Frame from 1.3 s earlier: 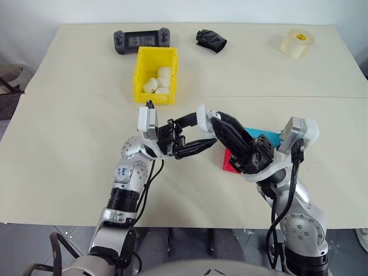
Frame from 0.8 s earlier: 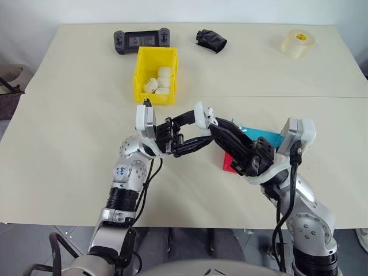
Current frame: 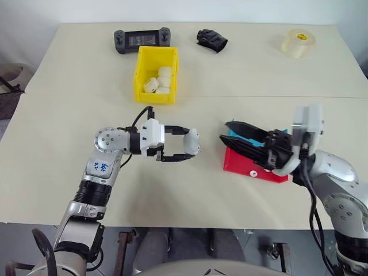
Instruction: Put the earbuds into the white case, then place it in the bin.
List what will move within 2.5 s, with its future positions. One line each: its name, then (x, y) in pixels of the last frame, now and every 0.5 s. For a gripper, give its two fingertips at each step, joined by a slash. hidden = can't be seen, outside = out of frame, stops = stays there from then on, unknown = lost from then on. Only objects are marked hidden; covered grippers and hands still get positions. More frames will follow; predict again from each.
white earbud case: (191, 142) (190, 138) (186, 131) (165, 86) (156, 59) (156, 86)
left gripper: (193, 131)/(195, 155) (191, 127)/(194, 150) (185, 121)/(191, 143) (160, 80)/(175, 96) (150, 53)/(169, 64) (155, 87)/(173, 108)
right gripper: (219, 136)/(225, 124) (216, 140)/(219, 135) (227, 144)/(229, 141) (237, 143)/(246, 130) (237, 144)/(256, 119) (232, 143)/(252, 119)

